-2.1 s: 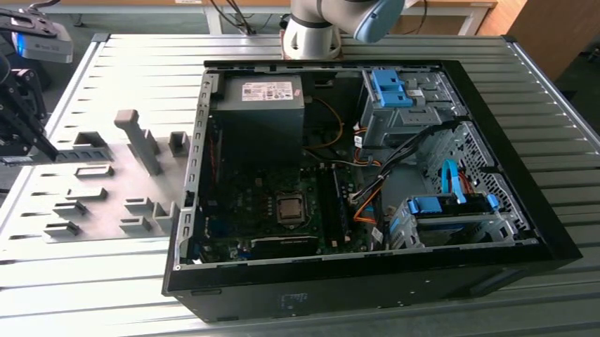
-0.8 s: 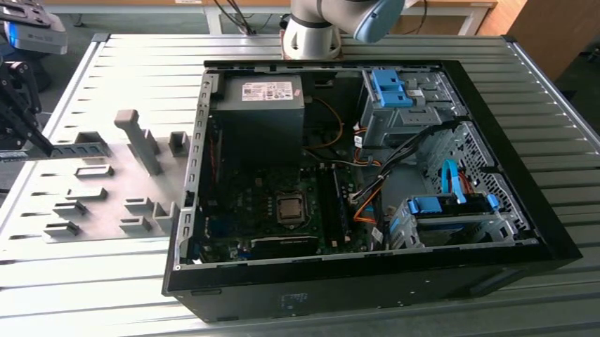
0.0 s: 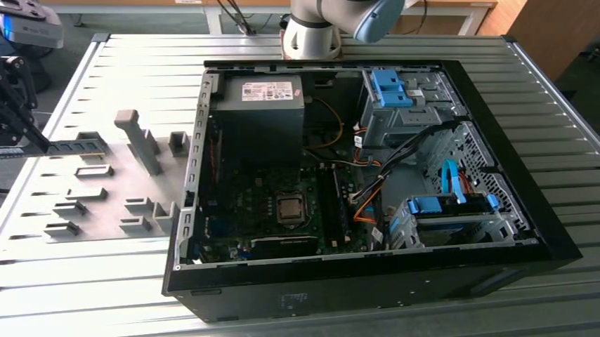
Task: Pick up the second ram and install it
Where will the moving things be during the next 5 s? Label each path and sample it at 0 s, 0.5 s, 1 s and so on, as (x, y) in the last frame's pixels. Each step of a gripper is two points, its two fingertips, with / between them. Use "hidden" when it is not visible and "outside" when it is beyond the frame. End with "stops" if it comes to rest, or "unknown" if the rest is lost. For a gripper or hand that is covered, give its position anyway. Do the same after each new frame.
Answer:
blue RAM stick: (45, 149) (42, 147) (42, 147) (40, 145) (38, 143) (36, 141) (34, 139) (32, 136) (29, 134) (27, 132) (24, 129)
gripper: (44, 152)/(43, 155) (42, 150)/(41, 153) (42, 150)/(41, 152) (41, 148)/(39, 151) (39, 146)/(37, 149) (36, 144)/(35, 147) (34, 142)/(33, 145) (32, 140)/(30, 143) (29, 138)/(28, 140) (27, 135)/(26, 138) (24, 132)/(23, 135)

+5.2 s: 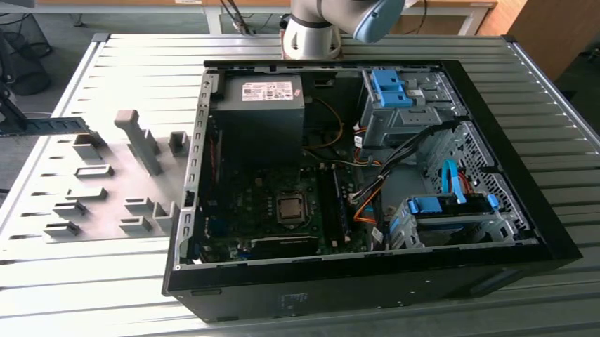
blue RAM stick: (23, 128) (20, 124) (17, 121) (14, 118) (11, 114) (9, 111) (6, 107) (3, 103) stops
gripper: (23, 131)/(22, 134) (20, 129)/(19, 131) (17, 126)/(16, 129) (14, 123)/(13, 126) (11, 120)/(10, 122) (8, 116)/(6, 119) (4, 113)/(3, 116) (1, 109)/outside stops

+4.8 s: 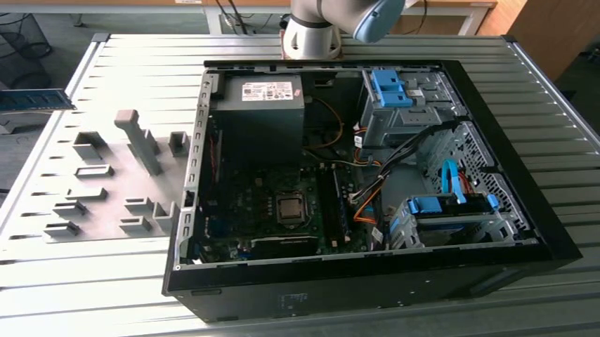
blue RAM stick: (1, 100) (1, 100) (1, 98) (0, 93) (0, 88) (0, 83) stops

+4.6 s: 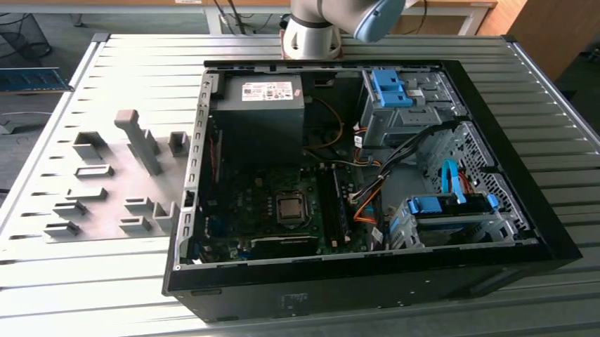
blue RAM stick: (0, 81) (0, 81) (1, 81) (4, 80) (9, 80) (14, 80) (18, 80) (23, 80) (27, 80) (32, 80) (36, 80)
gripper: outside outside outside (4, 87)/(2, 90) (9, 87)/(7, 90) (14, 87)/(12, 90) (18, 87)/(16, 90) (23, 87)/(21, 90) (28, 87)/(26, 90) (32, 87)/(30, 90) (36, 87)/(35, 90)

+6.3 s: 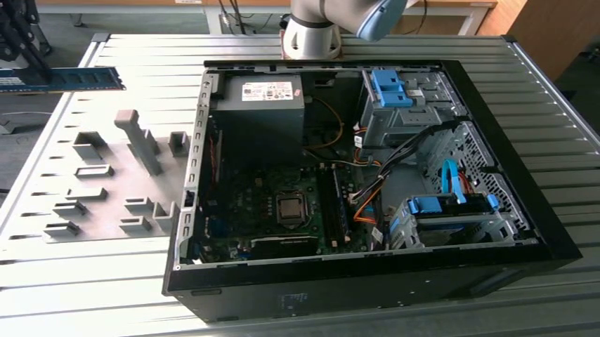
blue RAM stick: (47, 80) (52, 80) (56, 80) (61, 80) (66, 80) (71, 80) (76, 80) (80, 80) (84, 80) (90, 79) (97, 79)
gripper: (47, 87)/(46, 90) (52, 87)/(50, 89) (56, 87)/(55, 89) (61, 86)/(60, 89) (66, 86)/(64, 89) (70, 86)/(69, 89) (76, 86)/(74, 89) (79, 86)/(78, 89) (84, 86)/(82, 89) (89, 86)/(87, 89) (95, 86)/(93, 89)

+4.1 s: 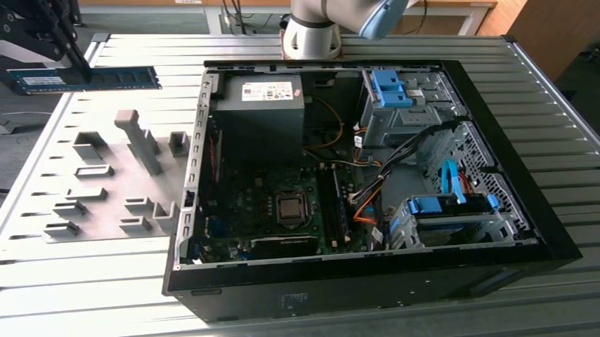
blue RAM stick: (85, 80) (91, 79) (99, 79) (109, 79) (120, 78) (135, 78) (146, 78) (160, 78) (174, 77) (188, 77) (202, 77)
gripper: (85, 86)/(83, 89) (90, 86)/(88, 89) (96, 86)/(95, 89) (107, 86)/(106, 89) (121, 86)/(120, 88) (131, 85)/(130, 88) (143, 85)/(142, 88) (154, 85)/(153, 88) (176, 84)/(175, 87) (188, 84)/(187, 87) (199, 84)/(199, 87)

